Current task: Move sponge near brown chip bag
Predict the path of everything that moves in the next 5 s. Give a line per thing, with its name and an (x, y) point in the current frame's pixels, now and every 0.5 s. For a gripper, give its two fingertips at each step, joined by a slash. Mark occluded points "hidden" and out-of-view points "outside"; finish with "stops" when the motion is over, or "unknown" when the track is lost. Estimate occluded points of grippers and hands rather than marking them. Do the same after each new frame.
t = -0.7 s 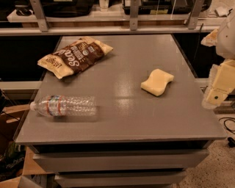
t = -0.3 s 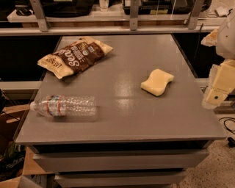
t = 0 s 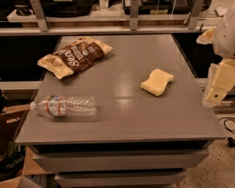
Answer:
yellow sponge: (157, 82) (157, 82) (157, 82) (157, 82) (157, 82) (157, 82) (159, 84) (161, 86) (160, 86) (159, 70) (157, 62)
robot gripper: (196, 41)/(206, 106) (182, 41)/(202, 100) (167, 46)/(196, 98) (156, 53)/(190, 99) (148, 60)/(184, 101) (147, 67)/(179, 101) (149, 74)/(174, 99) (152, 78)/(171, 96) (153, 78)/(169, 95) (153, 62)/(169, 79) (150, 54)/(167, 72)

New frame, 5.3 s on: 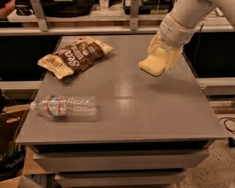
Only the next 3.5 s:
yellow sponge: (155, 62) (141, 57) (126, 53) (115, 53) (107, 53) (101, 53) (97, 53) (101, 61)
robot gripper: (148, 53)/(164, 71) (133, 49)/(150, 66) (118, 46)/(136, 61) (106, 45)/(125, 60) (98, 46)/(117, 60) (92, 47)/(111, 60) (88, 47)/(108, 59) (81, 39)/(111, 60)

